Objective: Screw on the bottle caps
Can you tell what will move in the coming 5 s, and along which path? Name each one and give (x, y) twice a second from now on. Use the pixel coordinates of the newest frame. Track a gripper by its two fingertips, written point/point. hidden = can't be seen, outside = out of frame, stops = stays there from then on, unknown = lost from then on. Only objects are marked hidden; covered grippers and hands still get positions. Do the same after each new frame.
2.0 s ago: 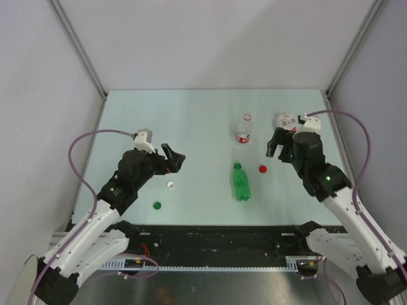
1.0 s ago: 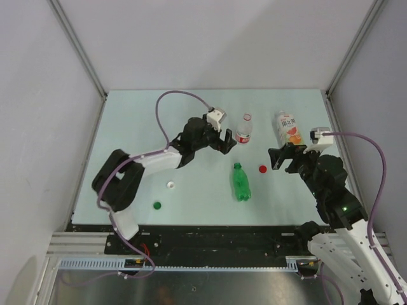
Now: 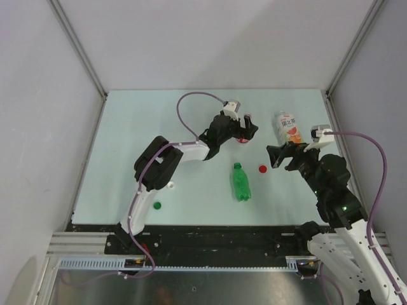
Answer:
clear bottle with red label: (244, 130) (245, 129) (239, 143) (227, 173) (226, 177) (226, 176) (221, 167) (213, 162) (195, 156) stops
robot's left gripper: (241, 123)/(257, 127) (245, 123)/(255, 125) (244, 138)/(249, 147) (236, 169)/(236, 179) (236, 172)/(235, 183) (234, 168)/(233, 187) (225, 166)/(228, 182) (216, 161)/(219, 167) (194, 157)/(200, 161) (190, 158)/(196, 161) (192, 161)/(199, 164)
robot's right gripper: (268, 146)/(290, 143) (273, 144)/(296, 141) (258, 147)/(277, 142) (238, 172)/(244, 156) (227, 171)/(231, 155) (227, 161)/(228, 158) (231, 144)/(234, 141) (227, 143)/(236, 138) (252, 148)/(270, 151) (256, 167)/(270, 170) (260, 166)/(269, 168)

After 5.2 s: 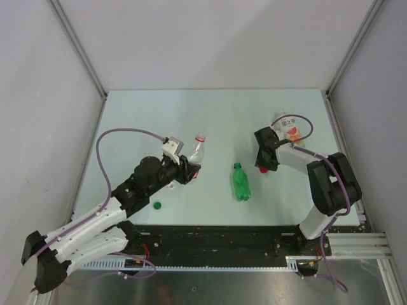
clear bottle with red label: (195, 158) (198, 161) (213, 166) (216, 179) (217, 184) (218, 184) (217, 184) (216, 185) (216, 187) (214, 183) (213, 174)
red bottle cap: (263, 169) (261, 170) (251, 156) (243, 160) (240, 167) (237, 171) (237, 172) (236, 172) (234, 173) (232, 170) (230, 159)
robot's left gripper: (194, 162)/(200, 165) (197, 164)/(202, 168) (214, 166)/(216, 174) (218, 182)/(218, 190) (219, 186)/(219, 193) (219, 186)/(219, 193) (218, 185)/(219, 192) (218, 186)/(218, 194) (218, 189)/(218, 196) (217, 190)/(217, 197) (213, 173)/(216, 180)
robot's right gripper: (260, 166)/(268, 168) (259, 168)/(265, 169) (249, 148)/(254, 148) (239, 166)/(241, 161) (240, 170)/(241, 166) (236, 174)/(237, 169) (236, 175)/(237, 170) (236, 176)/(236, 171) (234, 175)/(235, 170) (231, 176)/(233, 171) (227, 156)/(231, 155)

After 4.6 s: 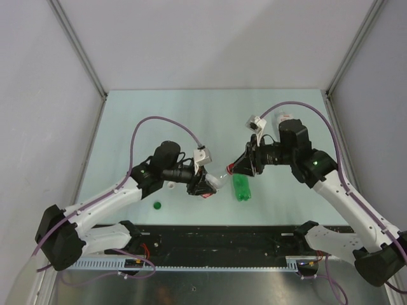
clear bottle with red label: (214, 182) (213, 170) (215, 173) (216, 179) (215, 187) (214, 185) (212, 175) (209, 160) (214, 176) (214, 188) (214, 185)
red bottle cap: (231, 168) (229, 155) (232, 159) (233, 168) (231, 179) (230, 177) (227, 164) (224, 145) (230, 165) (231, 182) (230, 180)
robot's left gripper: (216, 185)/(217, 191) (213, 171)/(216, 177) (218, 165)/(221, 172) (220, 182)/(220, 190) (219, 187)/(218, 195) (219, 187)/(218, 195) (212, 170)/(214, 178) (208, 155)/(213, 162) (215, 177)/(216, 185) (216, 187)/(216, 196) (216, 186)/(216, 194)
robot's right gripper: (230, 170)/(232, 165) (227, 152)/(231, 152) (222, 154)/(237, 151) (238, 178)/(247, 154) (234, 189)/(234, 165) (229, 184)/(229, 175) (222, 162)/(226, 157) (218, 140)/(231, 141) (234, 181)/(241, 154) (232, 191)/(232, 171) (229, 185)/(229, 177)

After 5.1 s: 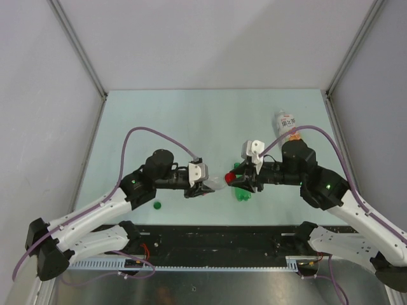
clear bottle with red label: (214, 184) (213, 167) (212, 163) (231, 155) (250, 146) (269, 138) (269, 139) (265, 149) (252, 173) (252, 182) (252, 182)
red bottle cap: (230, 178) (228, 154) (225, 148) hidden hidden hidden hidden (268, 158) (258, 188) (260, 200) (260, 200)
robot's left gripper: (215, 182)/(215, 190) (212, 166)/(216, 173) (212, 163)/(216, 169) (211, 158)/(222, 172) (188, 154)/(208, 161) (166, 170)/(186, 168) (160, 180)/(179, 175) (141, 190)/(159, 178) (140, 204)/(155, 192) (143, 209)/(152, 200) (148, 212)/(155, 206)
robot's right gripper: (228, 181)/(229, 174) (227, 154)/(231, 153) (221, 149)/(227, 147) (220, 145)/(226, 144) (263, 120)/(270, 121) (271, 124)/(278, 124) (270, 126)/(281, 127) (267, 123)/(287, 124) (269, 120)/(292, 123) (262, 128)/(284, 130) (260, 130)/(281, 131)

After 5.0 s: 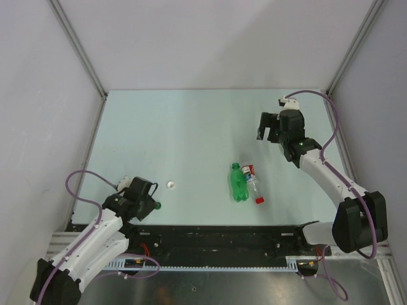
clear bottle with red label: (252, 182) (252, 182) (252, 182) (252, 182) (252, 182) (252, 182) (252, 182) (252, 182) (252, 182) (255, 182) (262, 182)
green bottle cap: (157, 205) (158, 204) (178, 183) (202, 157) (210, 148) (210, 147) (212, 146) (237, 137) (257, 146) (263, 150) (265, 152)
robot's left gripper: (148, 212)/(155, 206) (155, 206)/(155, 206) (165, 188)/(165, 188) (202, 149)/(202, 149) (209, 145)/(209, 145) (209, 143)/(209, 143) (211, 142)/(211, 142) (200, 139)/(212, 154) (217, 177)/(234, 177) (231, 193)/(248, 189) (237, 187)/(249, 183)
robot's right gripper: (260, 130)/(281, 131) (262, 132)/(284, 134) (256, 136)/(276, 139) (219, 148)/(224, 151) (211, 144)/(209, 147) (210, 142)/(208, 144) (211, 141)/(209, 143) (234, 133)/(234, 134) (258, 142)/(261, 143) (263, 146)/(267, 147) (265, 148)/(269, 150)

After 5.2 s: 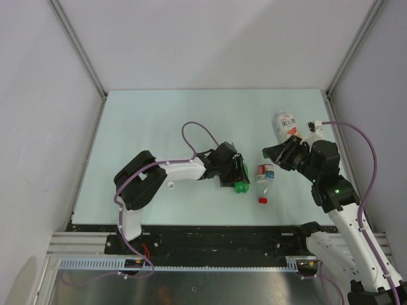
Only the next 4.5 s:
clear bottle with red label: (265, 182) (269, 179) (274, 181) (273, 181) (273, 180) hidden (274, 181) stops
green bottle: (241, 176) (229, 156) (225, 174) (223, 193) (222, 201) (222, 206) (221, 201) (220, 198) (220, 190) (223, 181)
green bottle cap: (265, 153) (262, 156) (250, 162) (237, 181) (235, 190) (234, 195) (232, 188) (230, 183) (231, 177) (235, 169)
robot's left gripper: (236, 185)/(248, 182) (220, 166)/(232, 170) (222, 179)/(226, 193) (222, 193)/(221, 208) (221, 200)/(218, 215) (221, 207)/(217, 222) (220, 199)/(219, 213) (220, 199)/(219, 213) (216, 190)/(218, 203) (218, 179)/(221, 192)
robot's right gripper: (265, 149)/(269, 151) (261, 153)/(266, 153) (248, 161)/(251, 156) (236, 181)/(238, 175) (234, 190)/(235, 183) (234, 199)/(234, 192) (229, 184)/(231, 178) (230, 185)/(232, 179) (227, 175)/(232, 172) (232, 165)/(238, 165)

